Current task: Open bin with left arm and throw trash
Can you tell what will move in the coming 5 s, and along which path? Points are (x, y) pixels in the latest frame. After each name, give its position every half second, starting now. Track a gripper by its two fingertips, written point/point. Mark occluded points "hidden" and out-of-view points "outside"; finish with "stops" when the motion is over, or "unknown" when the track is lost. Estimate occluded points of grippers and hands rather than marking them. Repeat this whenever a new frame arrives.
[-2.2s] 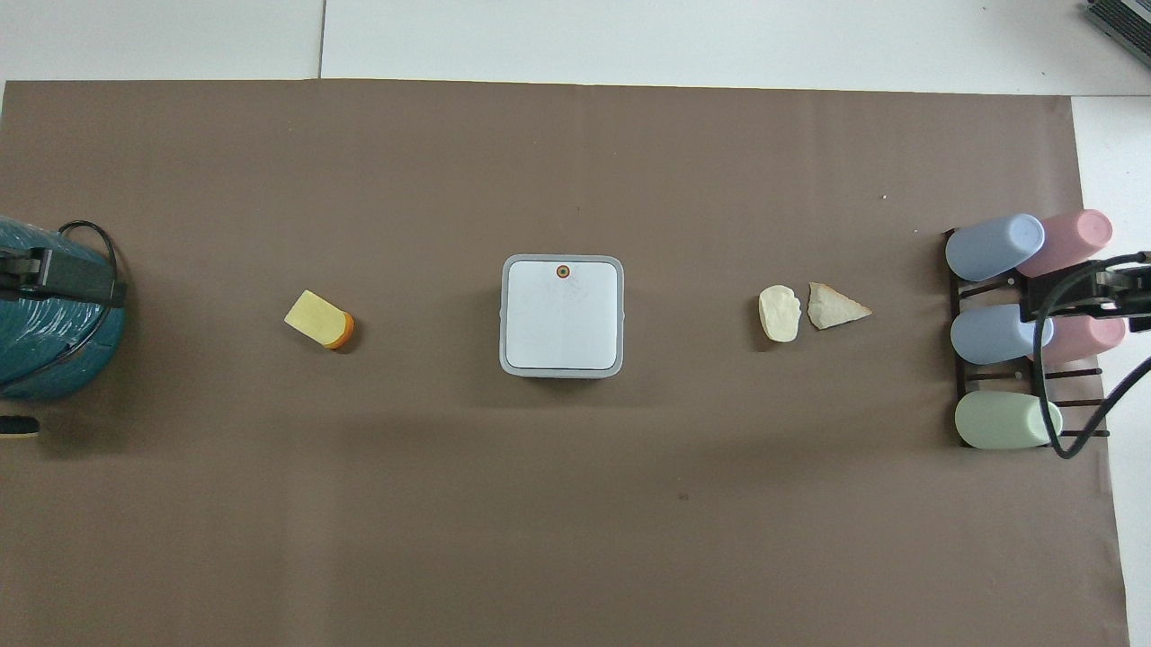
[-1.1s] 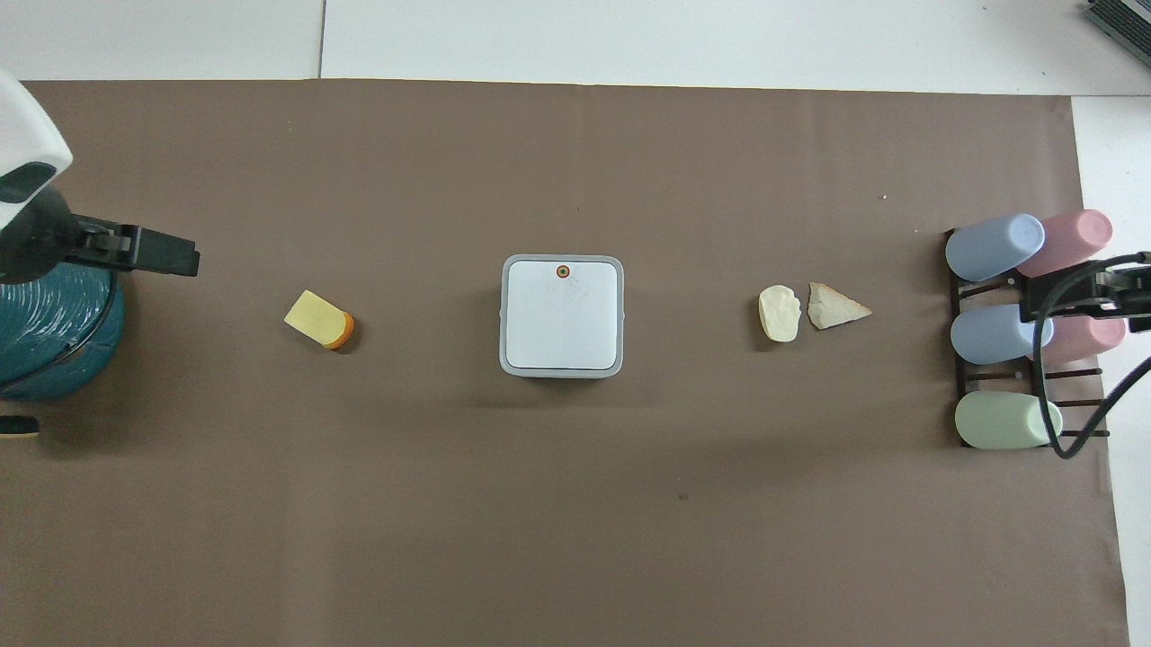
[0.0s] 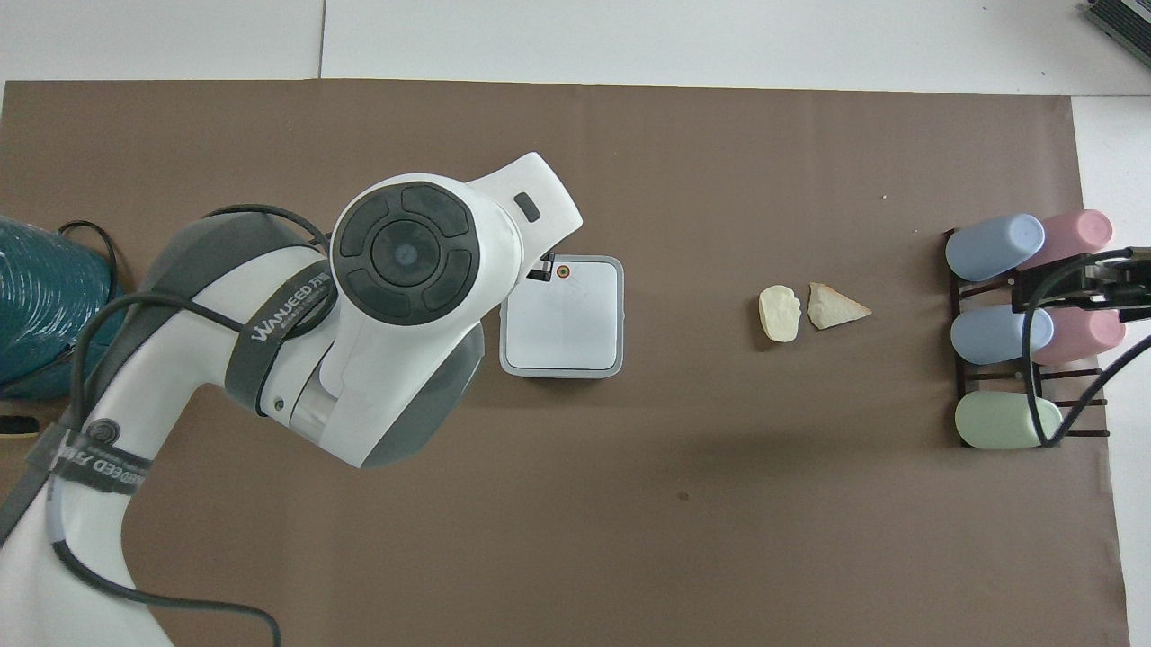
white bin lid: (561, 315) (561, 315) (561, 315) (561, 315) (561, 345) stops
pale triangular scrap: (834, 307) (834, 307) (834, 307) (834, 307) (834, 307) (833, 296) (821, 289) (805, 283) (761, 277) (641, 297) (586, 300)
robot's left gripper: (497, 251)/(494, 250) (541, 251)/(540, 251) (558, 269)/(557, 269) (541, 288)/(540, 288) (448, 317)/(447, 317) (399, 297)/(397, 297) (359, 298)/(305, 291) (365, 306)/(298, 294) (365, 314)/(303, 298) (359, 318)/(309, 300) (331, 311)/(325, 309)
robot's right gripper: (1119, 309)/(1019, 300) (998, 272)/(917, 272) (889, 264)/(842, 308) (866, 265)/(848, 324) (862, 271)/(849, 329) (846, 275)/(837, 317) (838, 288)/(835, 298) (824, 292)/(819, 299) (768, 293)/(760, 296) (644, 307)/(635, 308) (593, 303)/(584, 302)

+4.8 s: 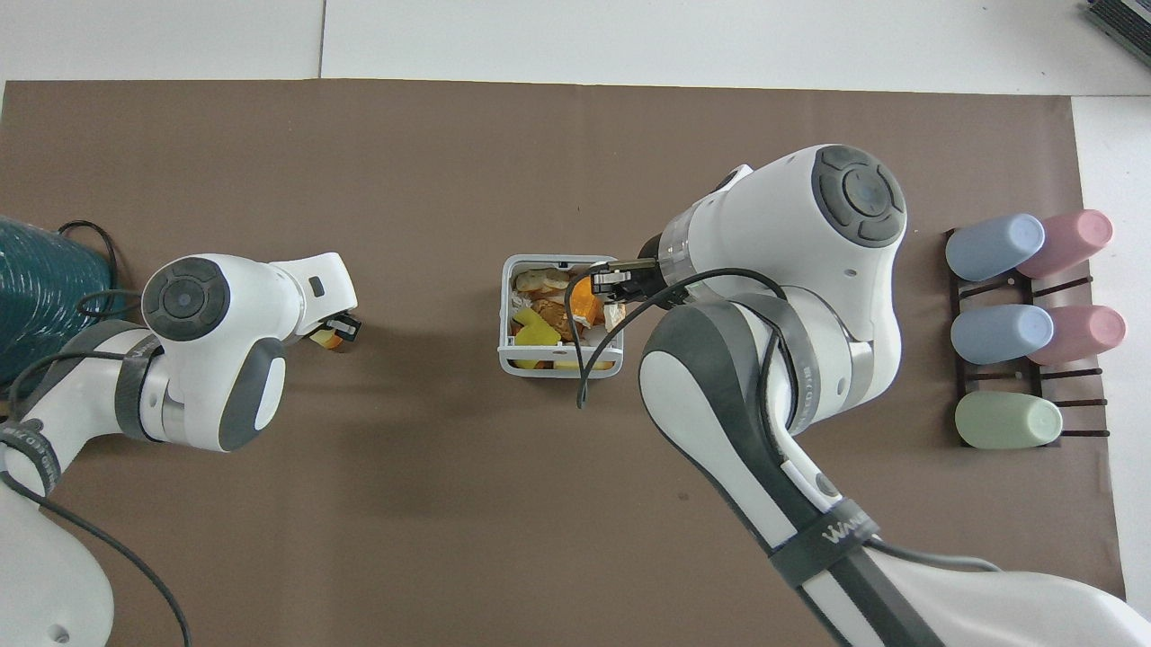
yellow chunk with orange rind: (320, 320) (313, 323) (274, 290) (375, 284) (505, 312) (539, 316) (548, 304) (540, 290) stops
pale triangular scrap: (608, 295) (562, 305) (547, 320) (545, 316) (545, 316) hidden (543, 322) stops
pale oval scrap: hidden hidden hidden hidden (779, 315) (779, 313) (781, 309) (754, 284) (641, 272) (573, 307) (566, 319)
robot's left gripper: (340, 314)/(319, 304) (325, 305)/(319, 302) (287, 269)/(282, 267) (385, 260)/(379, 259) (511, 282)/(505, 281) (573, 301)/(540, 298) (565, 310)/(488, 307) (437, 293)/(357, 294) (278, 280)/(191, 276) (170, 265)/(70, 261) (131, 275)/(29, 271)
robot's right gripper: (620, 295)/(611, 295) (583, 313)/(569, 313) (612, 307)/(543, 305) (728, 245)/(658, 244) (815, 278)/(754, 288) (812, 311)/(755, 322) (796, 318)/(768, 323) (788, 287)/(779, 287) (634, 280)/(627, 276) (567, 311)/(561, 306) (570, 320)/(560, 313)

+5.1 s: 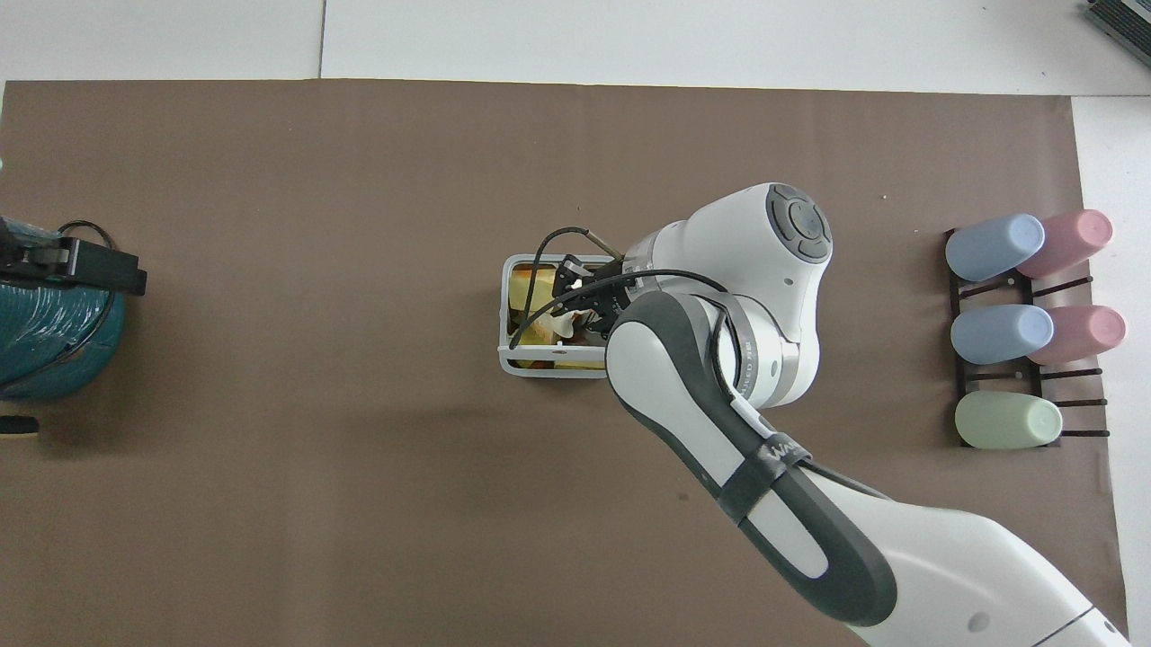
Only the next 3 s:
robot's right gripper: (574, 323)/(557, 310) (588, 322)/(540, 282) (614, 298)/(554, 259) (775, 222)/(700, 203) (968, 237)/(880, 219) (1148, 286)/(1048, 274) (1123, 296)/(1023, 288)

